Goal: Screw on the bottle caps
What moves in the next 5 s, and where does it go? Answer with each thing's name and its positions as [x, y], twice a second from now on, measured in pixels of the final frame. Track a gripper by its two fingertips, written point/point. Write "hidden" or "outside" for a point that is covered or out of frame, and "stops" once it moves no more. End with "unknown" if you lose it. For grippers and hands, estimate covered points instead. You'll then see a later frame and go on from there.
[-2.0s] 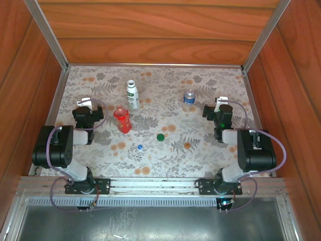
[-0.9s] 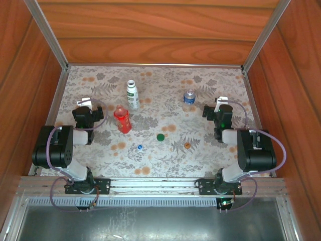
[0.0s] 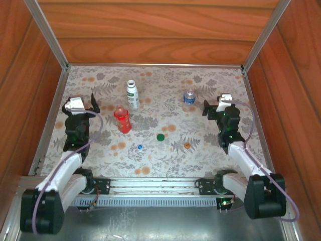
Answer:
red-labeled bottle: [123, 120] [123, 120] [123, 120] [123, 120] [123, 120] [124, 120] [125, 120] [139, 121] [156, 135] [162, 138] [165, 139]
robot's left gripper: [71, 97]/[92, 94] [102, 100]/[123, 108] [108, 105]/[126, 113] [112, 109]/[128, 117] [118, 111]/[130, 118] [120, 112]/[130, 118] [122, 112]/[130, 118] [138, 113]/[143, 121] [160, 129]/[162, 138] [167, 134]/[168, 143] [168, 132]/[169, 142]
robot's right gripper: [205, 101]/[223, 101] [170, 102]/[186, 94] [155, 111]/[168, 98] [148, 120]/[157, 104] [147, 124]/[154, 108] [147, 124]/[154, 108] [147, 125]/[154, 109] [154, 130]/[162, 113] [175, 133]/[189, 122] [184, 133]/[201, 128] [184, 134]/[202, 131]

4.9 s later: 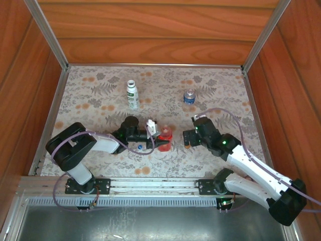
orange bottle cap: [187, 145] [187, 145] [187, 145] [187, 145] [187, 145] hidden hidden hidden hidden hidden [183, 136]
robot's right gripper: [184, 134]/[202, 131] [182, 132]/[200, 129] [181, 133]/[199, 131] [181, 134]/[198, 131] [188, 139]/[199, 139] [185, 143]/[193, 143] [183, 144]/[190, 143] [184, 145]/[190, 144] [185, 144]/[191, 144] [184, 137]/[191, 136] [183, 125]/[190, 123]

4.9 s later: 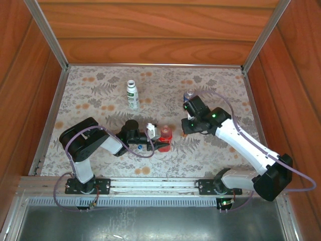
red-labeled bottle: [165, 139] [164, 137] [157, 136] [153, 136] stops
orange bottle cap: [184, 134] [178, 145] hidden hidden hidden hidden hidden hidden hidden hidden hidden
robot's left gripper: [168, 135]/[169, 144] [169, 135]/[169, 144] [158, 131]/[159, 140] stops
robot's right gripper: [183, 127]/[190, 126] [182, 127]/[189, 125] [177, 145]/[186, 142] [172, 150]/[180, 148] [172, 151]/[179, 148] [172, 151]/[178, 149] [173, 148]/[179, 146] [170, 135]/[176, 133] [162, 122]/[168, 119] [155, 121]/[161, 117] [151, 125]/[156, 121]

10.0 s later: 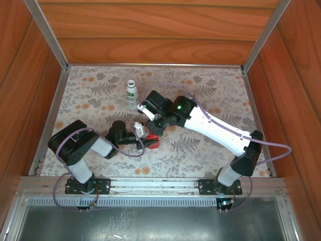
robot's right gripper: [151, 127]/[155, 122] [150, 128]/[152, 123] [152, 127]/[154, 122] [152, 127]/[154, 121] [152, 127]/[155, 121] [152, 128]/[156, 119] [151, 124]/[157, 114] [152, 122]/[157, 117] [154, 122]/[158, 117] [156, 124]/[160, 119] [153, 122]/[157, 117]

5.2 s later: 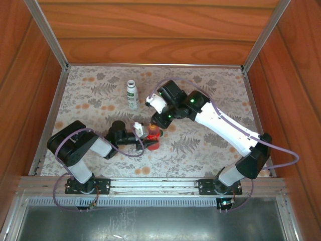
red-labeled bottle: [153, 137] [153, 137] [153, 137] [153, 137] [153, 137] [153, 137] [153, 137] [153, 137] [153, 137] [153, 135] [153, 131]
robot's left gripper: [156, 132]/[158, 141] [156, 132]/[158, 141] [156, 132]/[158, 142] [156, 132]/[158, 141] [156, 132]/[158, 142] [156, 132]/[158, 141] [156, 132]/[158, 141] [156, 132]/[158, 141] [156, 132]/[158, 141] [156, 132]/[158, 141] [159, 121]/[161, 131]
robot's right gripper: [152, 123]/[156, 118] [152, 124]/[155, 121] [155, 126]/[156, 125] [156, 125]/[160, 122] [154, 126]/[156, 125] [155, 126]/[159, 124] [153, 125]/[155, 124] [156, 129]/[159, 128] [151, 122]/[153, 121] [157, 132]/[158, 131] [168, 130]/[174, 117]

